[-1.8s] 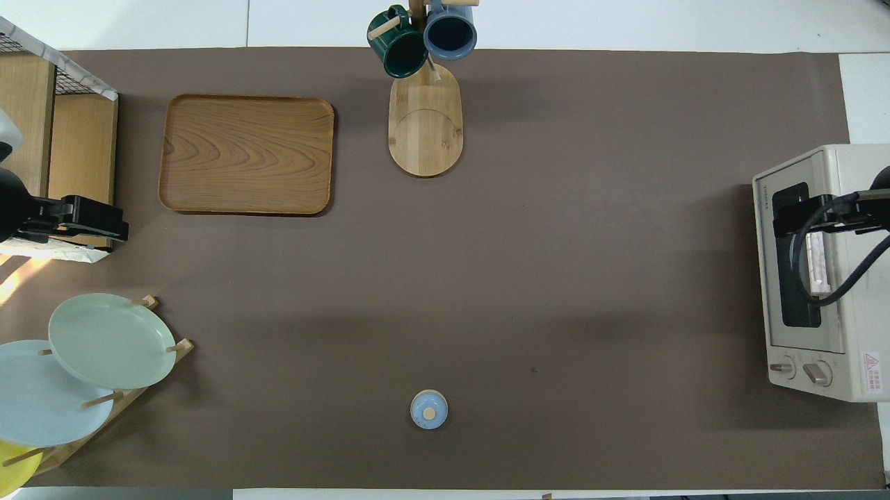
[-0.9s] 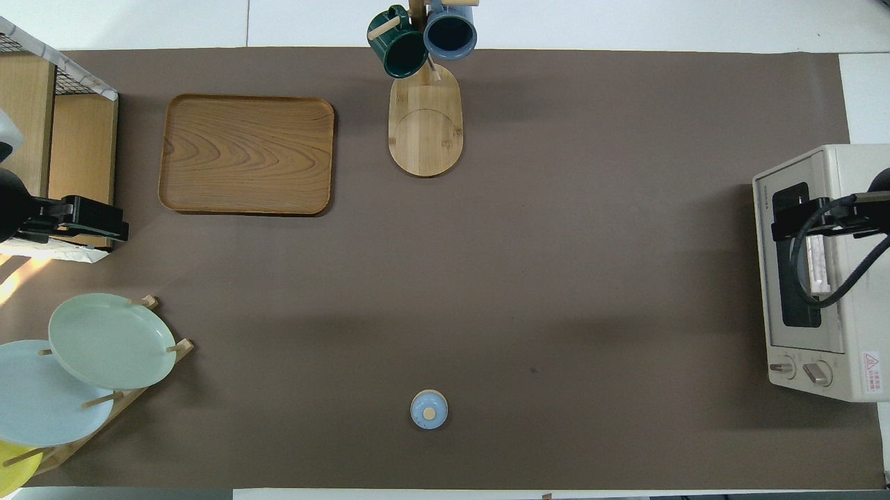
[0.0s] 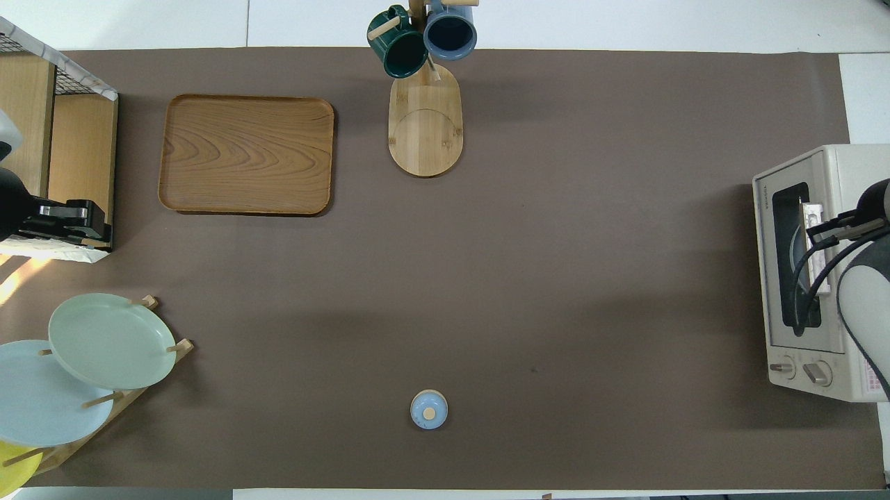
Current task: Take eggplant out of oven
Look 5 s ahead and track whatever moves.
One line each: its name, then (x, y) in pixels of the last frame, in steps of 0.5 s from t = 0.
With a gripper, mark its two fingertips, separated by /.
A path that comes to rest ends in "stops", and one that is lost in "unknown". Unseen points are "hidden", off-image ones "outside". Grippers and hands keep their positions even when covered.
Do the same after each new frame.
toaster oven door: (798, 253) (797, 253) (772, 254) (747, 257) (730, 259) (722, 261) stops
light blue plate: hidden hidden hidden hidden hidden (804, 260) (804, 260) hidden hidden (787, 251) (778, 241)
robot's left gripper: (93, 232)/(85, 233) (98, 232)/(80, 232) (118, 227)/(42, 230) (113, 226)/(54, 228) (88, 227)/(87, 227) (90, 226)/(83, 227) (114, 223)/(45, 226) (115, 223)/(39, 226) (115, 222)/(39, 226) (102, 225)/(68, 227) (89, 226)/(88, 226)
robot's right gripper: (824, 231)/(823, 232) (828, 237)/(827, 237) (811, 237)/(811, 237) (709, 236)/(708, 237) (681, 237)/(681, 238) (669, 241)/(669, 242) (660, 246)/(660, 246) (695, 235)/(673, 241) (756, 248)/(713, 255) (749, 254)/(717, 260) (737, 258)/(734, 259)

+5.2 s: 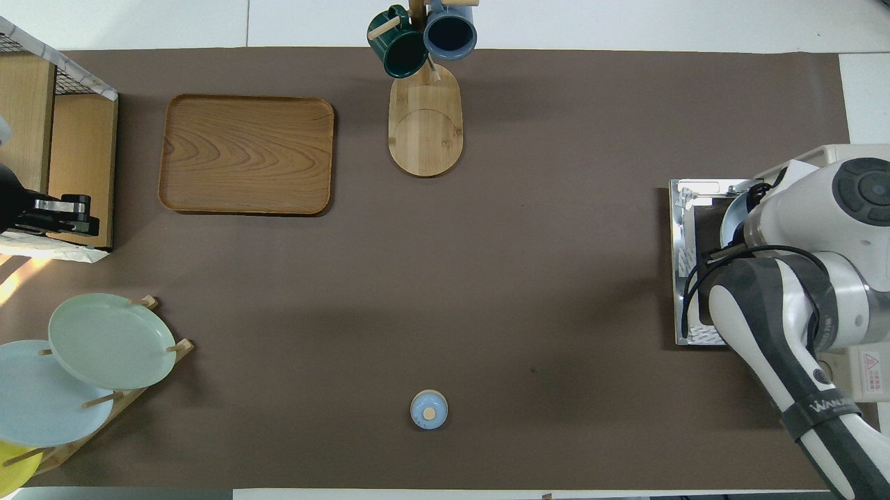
toaster oven door: (720, 262) (720, 262) (720, 262) (720, 262) (720, 262) (720, 262) (720, 262) (720, 262) (723, 262) (747, 257) (789, 253)
light blue plate: (773, 236) (643, 233) (523, 243) (459, 264) (429, 271) stops
dark purple eggplant: (782, 224) (666, 212) (531, 248) (468, 261) (445, 265) (442, 270) (446, 272) (446, 272) (446, 272) (443, 270) (440, 264)
robot's left gripper: (89, 226)/(88, 226) (109, 224)/(65, 226) (143, 212)/(80, 221) (181, 217)/(125, 224) (188, 219)/(133, 225) (190, 218)/(137, 224) (273, 218)/(221, 225) (429, 252)/(379, 256) (460, 279)/(412, 281) (453, 271)/(425, 272) (443, 259)/(426, 260)
robot's right gripper: (729, 257)/(727, 258) (587, 257)/(585, 258) (447, 265)/(445, 265) (393, 287)/(392, 287) (386, 278)/(366, 282) (475, 260)/(475, 260) (644, 264)/(643, 264) (660, 272)/(659, 272) (670, 267)/(669, 267) (727, 260)/(726, 260) (827, 259)/(827, 260)

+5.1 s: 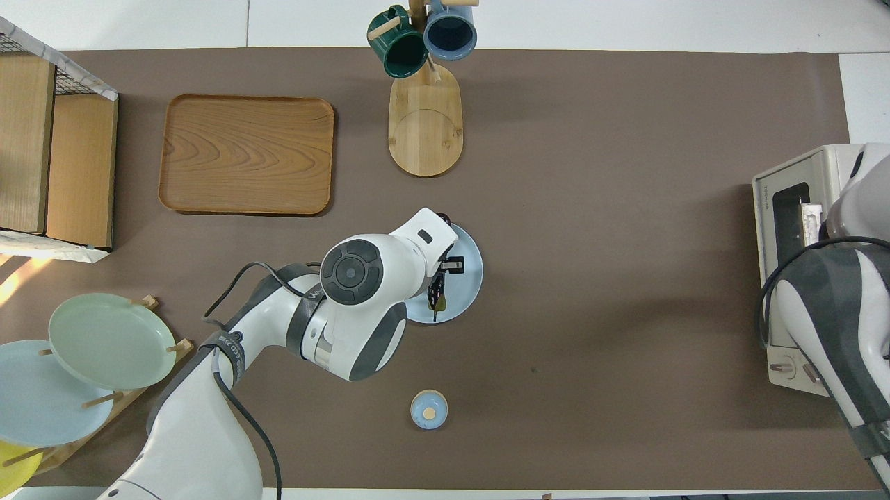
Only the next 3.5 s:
dark purple eggplant: (439, 262) (289, 165) (236, 156) (241, 147) stops
robot's left gripper: (437, 251)/(420, 252) (303, 164)/(285, 169) (242, 154)/(226, 158) (246, 148)/(230, 151) (252, 143)/(210, 148) (205, 135)/(150, 143) (124, 191)/(50, 200) (123, 243)/(48, 252)
robot's right gripper: (832, 261)/(831, 261) (817, 239)/(802, 244) (829, 232)/(763, 253) (810, 228)/(742, 247) (834, 232)/(764, 247) (846, 232)/(773, 248) (857, 232)/(783, 246) (846, 235)/(772, 247)

